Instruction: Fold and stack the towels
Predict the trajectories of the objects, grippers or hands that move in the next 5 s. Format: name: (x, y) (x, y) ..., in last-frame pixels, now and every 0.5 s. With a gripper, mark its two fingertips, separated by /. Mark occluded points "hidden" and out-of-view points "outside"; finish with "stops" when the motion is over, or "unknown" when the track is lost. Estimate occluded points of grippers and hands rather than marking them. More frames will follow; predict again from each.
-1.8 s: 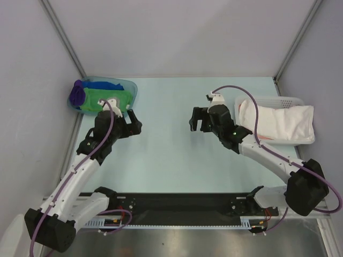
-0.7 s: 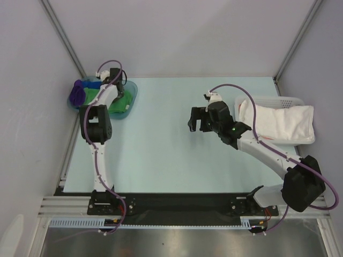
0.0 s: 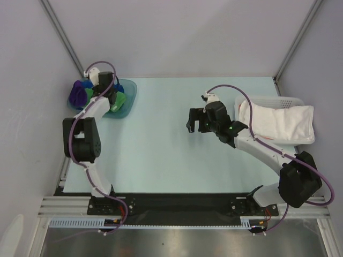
green towel: (105, 100) (137, 90) (154, 120) (163, 136) (163, 135) (162, 135) (162, 135) (163, 133) (179, 131) (192, 129) (199, 128)
robot's left gripper: (108, 92)/(108, 92) (129, 80)/(129, 80) (154, 89)/(156, 88) (143, 122)/(155, 118) (135, 130)/(144, 126) (133, 129)/(141, 125) (133, 129)/(142, 125) (136, 129)/(146, 125) (152, 135)/(161, 133) (164, 135)/(173, 133) (169, 132)/(176, 130)
robot's right gripper: (188, 125)/(204, 123) (187, 125)/(203, 123) (192, 118)/(209, 118) (185, 129)/(200, 127) (165, 148)/(176, 144) (161, 150)/(170, 148) (163, 149)/(168, 148) (172, 140)/(172, 140) (201, 119)/(201, 119) (216, 117)/(216, 117) (218, 116)/(218, 116)

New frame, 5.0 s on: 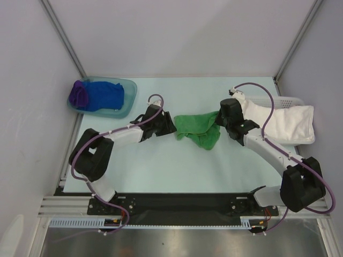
green towel: (199, 128) (199, 128) (199, 128) (199, 128) (199, 128) (199, 128) (199, 128) (199, 128) (198, 128) (196, 128) (187, 135)
robot's left gripper: (169, 132)/(176, 130) (175, 131)/(181, 129) (176, 131)/(181, 129) (177, 130)/(179, 129) (176, 131)/(180, 130) (176, 131)/(180, 130) (177, 132)/(178, 132) (177, 132)/(178, 131) (177, 131)/(177, 131) (169, 119)/(169, 119) (152, 108)/(152, 108)
robot's right gripper: (218, 116)/(218, 116) (218, 117)/(218, 117) (218, 117)/(218, 117) (218, 117)/(218, 117) (218, 117)/(218, 117) (218, 117)/(218, 117) (218, 118)/(218, 118) (218, 118)/(218, 118) (218, 118)/(218, 118) (218, 116)/(218, 116) (212, 113)/(212, 113)

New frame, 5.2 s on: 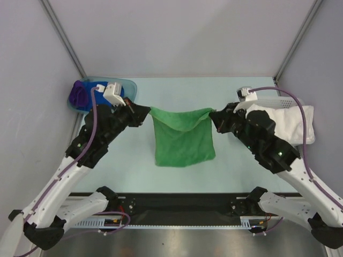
green towel: (183, 138) (179, 130) (180, 125) (182, 121) (182, 117) (183, 121) (181, 136) (177, 133) (173, 130) (179, 124) (183, 109)
robot's left gripper: (150, 107)/(150, 107) (137, 103)/(137, 103) (137, 81)/(137, 81) (155, 74)/(155, 74) (156, 62)/(156, 62) (160, 82)/(160, 82) (149, 104)/(149, 104) (135, 94)/(135, 94) (134, 94)/(134, 94) (146, 65)/(146, 65) (157, 59)/(157, 59)
robot's right gripper: (211, 113)/(211, 113) (212, 112)/(212, 112) (209, 89)/(209, 89) (202, 80)/(202, 80) (201, 71)/(201, 71) (199, 81)/(199, 81) (199, 105)/(199, 105) (192, 104)/(192, 104) (194, 101)/(194, 101) (200, 67)/(200, 67) (201, 64)/(201, 64)

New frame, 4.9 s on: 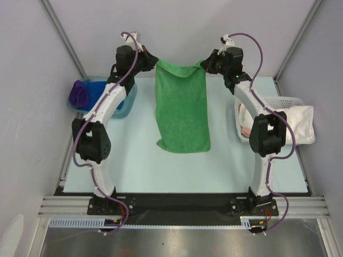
green towel: (182, 109) (185, 108) (186, 111) (179, 119) (172, 135) (186, 134) (187, 124) (186, 117) (187, 124) (187, 128) (187, 129)
robot's left gripper: (158, 59)/(158, 59) (161, 63)/(161, 63) (163, 72)/(163, 72) (143, 93)/(143, 93) (133, 79)/(133, 79) (160, 84)/(160, 84) (155, 66)/(155, 66) (159, 72)/(159, 72) (161, 97)/(161, 97) (161, 113)/(161, 113) (160, 114)/(160, 114)
robot's right gripper: (201, 64)/(201, 64) (210, 63)/(210, 63) (211, 70)/(211, 70) (192, 89)/(192, 89) (191, 80)/(191, 80) (199, 78)/(199, 78) (202, 69)/(202, 69) (202, 71)/(202, 71) (207, 94)/(207, 94) (210, 113)/(210, 113) (212, 119)/(212, 119)

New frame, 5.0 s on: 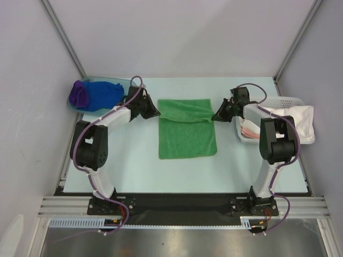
robot's left gripper: (160, 114)/(160, 114) (160, 122)/(160, 122) (161, 126)/(161, 126) (162, 128)/(162, 128) (162, 129)/(162, 129) (162, 129)/(162, 129) (161, 131)/(161, 131) stops
robot's right gripper: (212, 119)/(212, 119) (211, 122)/(211, 122) (213, 123)/(215, 124) (209, 127)/(212, 128) (211, 127)/(215, 128) (211, 127)/(214, 128) (212, 128)/(213, 128) (213, 127)/(213, 127) (212, 126)/(214, 127) stops

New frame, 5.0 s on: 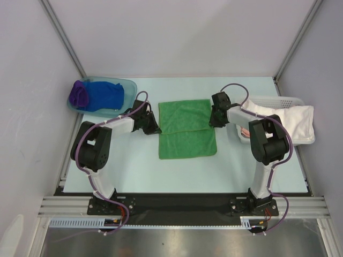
robot's left gripper: (161, 132)/(161, 132) (161, 132)/(161, 132) (161, 130)/(161, 130) (161, 125)/(161, 125) (160, 125)/(160, 125) (158, 131)/(158, 131) (157, 138)/(157, 138) (157, 136)/(157, 136) (157, 139)/(157, 139) (157, 147)/(157, 147) (158, 153)/(158, 153)
robot's right gripper: (211, 125)/(214, 126) (212, 124)/(212, 124) (213, 123)/(213, 123) (214, 118)/(214, 118) (217, 122)/(217, 122) (218, 129)/(218, 129) (217, 136)/(217, 136) (218, 134)/(218, 134) (219, 136)/(219, 136) (218, 143)/(218, 143) (219, 150)/(219, 150)

